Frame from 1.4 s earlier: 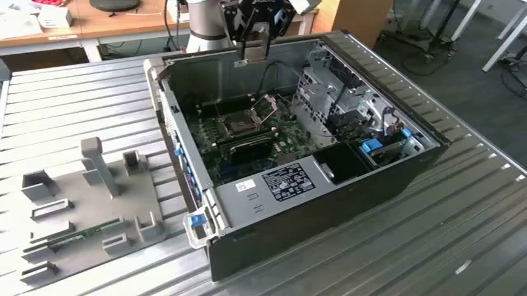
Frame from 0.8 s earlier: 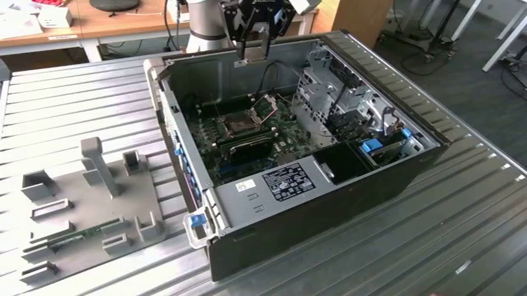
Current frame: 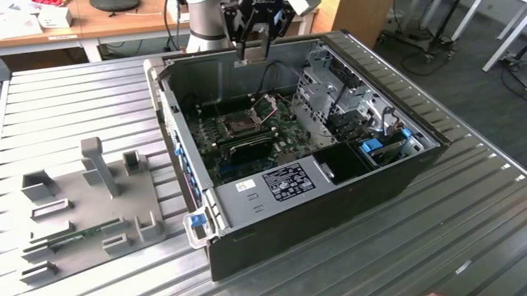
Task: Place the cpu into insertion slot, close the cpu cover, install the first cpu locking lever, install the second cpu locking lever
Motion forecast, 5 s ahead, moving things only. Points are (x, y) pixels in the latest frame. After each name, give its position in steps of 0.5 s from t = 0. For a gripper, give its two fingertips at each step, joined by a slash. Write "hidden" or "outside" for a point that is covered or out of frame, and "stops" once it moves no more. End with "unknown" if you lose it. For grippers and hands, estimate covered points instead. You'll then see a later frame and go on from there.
silver square CPU: (254, 54) (254, 56) (254, 58) (254, 60) (254, 61) stops

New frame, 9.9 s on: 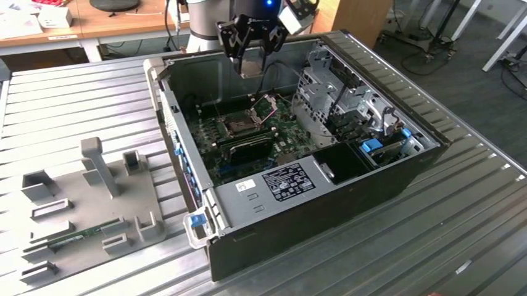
silver square CPU: (251, 70) (251, 73) (250, 75) (250, 78) (249, 80) (249, 82) (249, 84) stops
gripper: (258, 69)/(239, 73) (258, 71)/(239, 75) (257, 75)/(238, 78) (257, 78)/(238, 82) (257, 81)/(238, 85) stops

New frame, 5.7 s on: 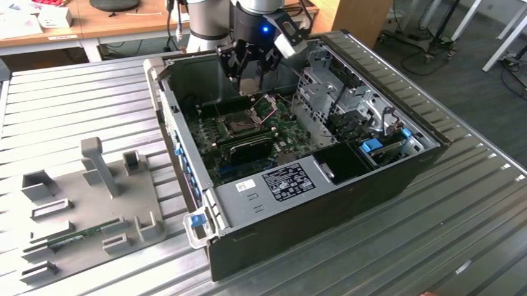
silver square CPU: (249, 87) (248, 90) (247, 92) (247, 94) (246, 96) (246, 96) (246, 97) (246, 97) (245, 100) (244, 103) (244, 105)
gripper: (256, 85)/(238, 89) (256, 87)/(238, 91) (255, 90)/(237, 94) (254, 93)/(236, 97) (254, 93)/(236, 97) (254, 94)/(236, 98) (254, 94)/(236, 98) (253, 95)/(236, 99) (252, 98)/(235, 102) (252, 100)/(234, 105) (252, 103)/(234, 107)

